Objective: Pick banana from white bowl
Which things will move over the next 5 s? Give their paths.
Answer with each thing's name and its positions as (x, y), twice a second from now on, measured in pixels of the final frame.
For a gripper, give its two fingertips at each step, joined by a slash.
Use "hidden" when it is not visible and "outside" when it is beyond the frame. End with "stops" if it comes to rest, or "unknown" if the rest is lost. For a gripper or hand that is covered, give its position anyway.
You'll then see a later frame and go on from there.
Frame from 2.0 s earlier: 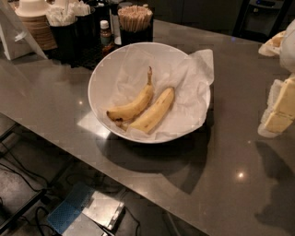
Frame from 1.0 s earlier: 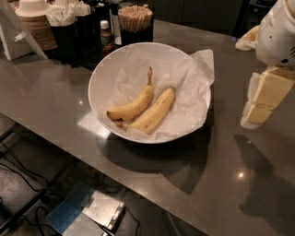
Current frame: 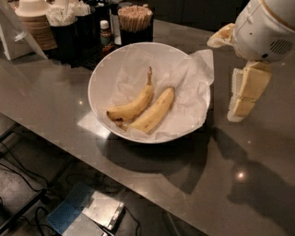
robot gripper: (234, 118)/(209, 43) (211, 132)/(195, 51) (175, 127)/(175, 37) (169, 127)/(168, 40) (149, 124)/(149, 48) (146, 122)/(146, 52) (142, 114)/(142, 63) (145, 115)/(144, 64) (153, 117)/(148, 65) (161, 119)/(153, 67) (161, 122)/(153, 69)

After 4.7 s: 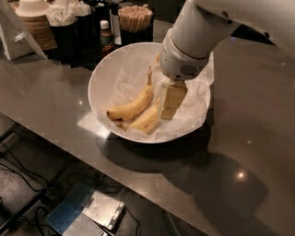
yellow banana with thick dark stem: (152, 114) (152, 114) (152, 114) (152, 114) (152, 114) (153, 115) (156, 117) (158, 118) stops
curved yellow banana with thin stem: (136, 103) (136, 103) (136, 103) (136, 103) (135, 103) (136, 104) (140, 106) (143, 107) stops
white paper liner: (161, 94) (161, 94) (161, 94) (161, 94) (161, 94) (162, 96) (166, 99) (168, 101) stops
robot gripper: (164, 120)/(154, 67) (160, 122)/(152, 70) (156, 125)/(150, 73) (151, 127)/(142, 76) (147, 131)/(139, 83) (149, 134)/(144, 88) (163, 135)/(163, 86) (177, 132)/(183, 76) (179, 130)/(188, 67) (171, 132)/(179, 70) (159, 135)/(165, 77)

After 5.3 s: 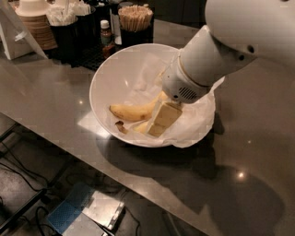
robot gripper: (151, 136)/(156, 82) (154, 131)/(160, 81) (158, 131)/(163, 82) (156, 134)/(161, 87) (151, 137)/(156, 92) (148, 139)/(153, 95) (147, 138)/(153, 95) (148, 132)/(152, 99) (147, 128)/(152, 100) (148, 127)/(152, 100) (155, 119)/(159, 103)

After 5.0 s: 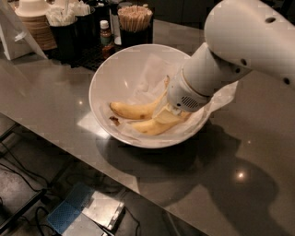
robot gripper: (155, 119)/(159, 103) (158, 118)/(162, 103) (158, 117)/(162, 103) (158, 116)/(162, 101) (159, 116)/(163, 98) (158, 119)/(163, 97) (158, 122)/(162, 101) (157, 124)/(160, 101) (155, 127)/(158, 101) (153, 131)/(156, 101) (151, 132)/(154, 101)

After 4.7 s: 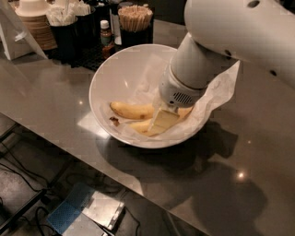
yellow banana with thick dark stem: (159, 122) (159, 122) (159, 122) (159, 122) (160, 122) (161, 121) (162, 122) (162, 116) (163, 103) (159, 89) (156, 78)
curved yellow banana with thin stem: (144, 107) (144, 107) (144, 107) (144, 107) (145, 107) (146, 107) (150, 108) stops
robot gripper: (152, 132)/(155, 101) (151, 133)/(154, 101) (150, 133)/(152, 100) (150, 134)/(151, 102) (150, 135)/(151, 105) (152, 135)/(152, 109) (154, 132)/(156, 114) (154, 127)/(158, 109) (152, 114)/(158, 95) (147, 103)/(154, 80) (142, 96)/(150, 67)

